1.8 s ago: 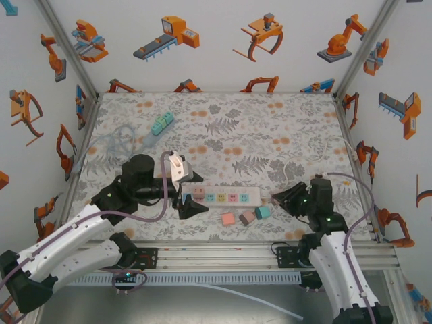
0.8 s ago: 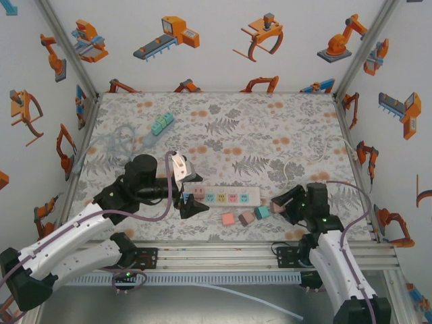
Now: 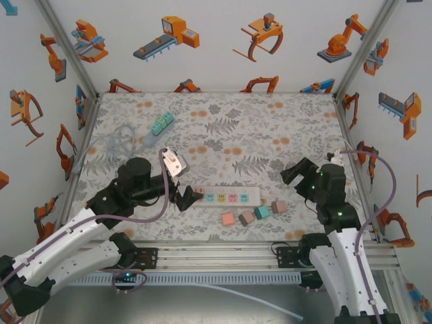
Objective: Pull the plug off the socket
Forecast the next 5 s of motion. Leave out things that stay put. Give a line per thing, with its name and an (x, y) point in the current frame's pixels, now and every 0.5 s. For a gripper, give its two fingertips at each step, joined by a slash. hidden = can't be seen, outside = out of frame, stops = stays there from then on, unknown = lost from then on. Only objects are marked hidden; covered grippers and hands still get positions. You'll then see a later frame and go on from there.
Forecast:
pink plug: (198, 193) (198, 193) (198, 193) (198, 193) (198, 193) (198, 193) (198, 192) (193, 184) (193, 180) (200, 203) (204, 220)
robot's left gripper: (191, 164)/(204, 188) (167, 156)/(188, 168) (155, 166)/(174, 163) (163, 176)/(177, 172) (171, 185)/(183, 182) (175, 190)/(185, 187) (177, 188)/(187, 185) (177, 187)/(186, 184) (169, 179)/(180, 177) (152, 162)/(173, 174) (157, 171)/(174, 191)
robot's right gripper: (292, 164)/(307, 175) (237, 167)/(253, 154) (198, 193)/(201, 172) (188, 193)/(189, 183) (187, 194)/(187, 186) (187, 194)/(187, 186) (187, 193)/(187, 186) (183, 187)/(184, 179) (189, 162)/(194, 159) (205, 191)/(211, 192) (211, 207)/(215, 211)

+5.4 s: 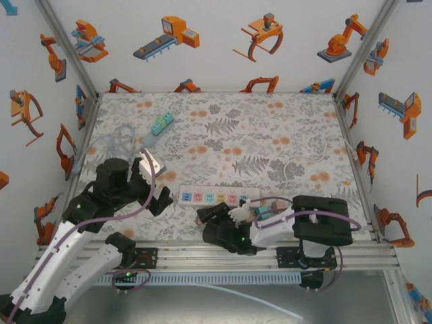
pink plug: (203, 220) (207, 222) (211, 223) stops
small blue power strip: (159, 132) (159, 132) (159, 132) (159, 132) (159, 132) (159, 132) (170, 138) (200, 153) (217, 163) (221, 165) (221, 165)
teal plug: (157, 129) (157, 129) (157, 129) (157, 129) (157, 129) (157, 129) (168, 135) (197, 150) (213, 160) (217, 163) (217, 163)
light green plug: (161, 123) (161, 123) (161, 123) (161, 123) (161, 123) hidden hidden hidden hidden (226, 161) (226, 161)
teal plug: (167, 118) (167, 118) (167, 118) (167, 118) (167, 118) hidden hidden (227, 154) (232, 158) (235, 161) (235, 161)
robot's left gripper: (158, 172)/(175, 192) (159, 172)/(176, 191) (162, 169)/(179, 186) (152, 149)/(175, 154) (147, 108)/(169, 113) (160, 111)/(178, 118) (167, 118)/(174, 122) (202, 134)/(206, 140) (237, 160)/(237, 168) (235, 154)/(237, 168) (213, 121)/(225, 132)
robot's right gripper: (210, 205)/(215, 213) (216, 203)/(224, 214) (220, 195)/(233, 206) (213, 167)/(238, 164) (205, 169)/(227, 157) (217, 172)/(240, 161) (220, 174)/(243, 163) (229, 166)/(253, 157) (242, 166)/(267, 159) (240, 167)/(266, 158) (239, 150)/(261, 132)

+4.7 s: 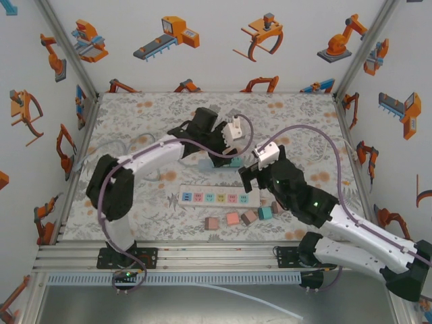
teal plug: (235, 161) (235, 161) (235, 161) (235, 161) (235, 161) (235, 161) (235, 161) (235, 161) (235, 160) (231, 155) (241, 153)
robot's left gripper: (234, 141)/(238, 157) (195, 121)/(211, 125) (195, 138)/(209, 137) (202, 150)/(212, 149) (204, 150)/(214, 149) (205, 151)/(214, 150) (205, 151)/(215, 150) (205, 151)/(215, 151) (205, 151)/(215, 151) (206, 150)/(215, 151) (206, 146)/(217, 147)
robot's right gripper: (239, 163)/(265, 149) (235, 148)/(250, 128) (227, 162)/(229, 143) (227, 167)/(227, 155) (228, 166)/(228, 155) (228, 164)/(228, 154) (227, 165)/(227, 158) (227, 164)/(227, 158) (227, 164)/(227, 157) (222, 155)/(222, 148) (230, 139)/(235, 135)

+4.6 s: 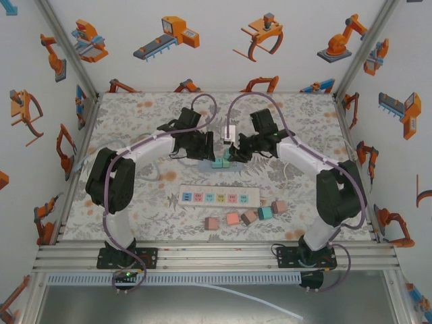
teal plug: (231, 155) (243, 153) (256, 151) (269, 183) (273, 206) (262, 216) (252, 225) stops
robot's left gripper: (206, 150)/(216, 151) (207, 144)/(218, 145) (209, 136)/(221, 141) (212, 158)/(219, 184) (215, 169)/(216, 196) (216, 171)/(217, 198) (215, 170)/(217, 197) (215, 169)/(217, 196) (210, 165)/(216, 191) (201, 150)/(217, 169) (188, 134)/(209, 135)
robot's right gripper: (222, 155)/(223, 148) (230, 138)/(236, 136) (251, 141)/(256, 142) (277, 165)/(281, 170) (275, 200)/(279, 206) (257, 217)/(261, 223) (250, 213)/(255, 220) (252, 213)/(260, 225) (258, 210)/(269, 222) (249, 163)/(268, 163) (231, 156)/(243, 138)

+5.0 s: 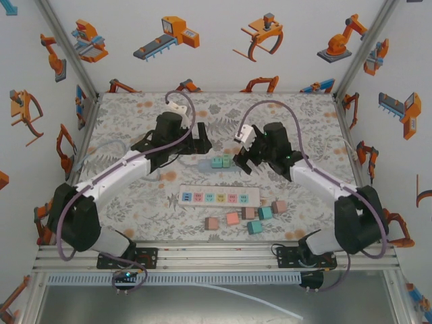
robot's left gripper: (188, 135)/(209, 135) (198, 144)/(213, 142) (205, 149)/(215, 147) (209, 149)/(216, 148) stops
robot's right gripper: (231, 156)/(242, 138) (220, 160)/(224, 143) (219, 162)/(222, 150) (219, 162)/(222, 150) (219, 162)/(222, 150) (217, 161)/(220, 150) (217, 161)/(219, 153) (216, 161)/(218, 153) (216, 161)/(218, 152) (216, 158)/(217, 149) (217, 158)/(217, 144)

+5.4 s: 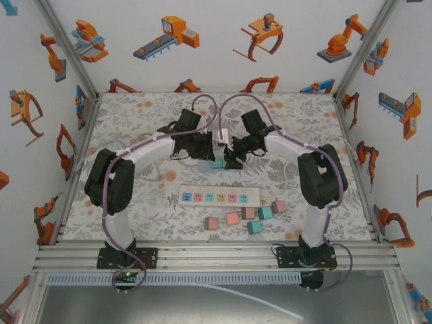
light green plug: (226, 161) (226, 161) (226, 161) (225, 160) (217, 153) (225, 157) hidden (230, 200) (233, 222) (234, 231) (234, 230)
robot's left gripper: (209, 150)/(216, 151) (209, 150)/(216, 151) (209, 150)/(216, 151) (210, 151)/(216, 151) (210, 151)/(216, 151) (208, 149)/(217, 150) (204, 142)/(213, 144) (181, 149)/(192, 168) (179, 160)/(190, 185) stops
robot's right gripper: (219, 163)/(218, 150) (219, 164)/(219, 155) (218, 163)/(219, 155) (218, 163)/(219, 155) (211, 156)/(211, 146) (219, 157)/(222, 148) (227, 143)/(236, 145) (232, 188)/(240, 195) (241, 218)/(248, 226) (237, 220)/(243, 229) (237, 215)/(245, 228)

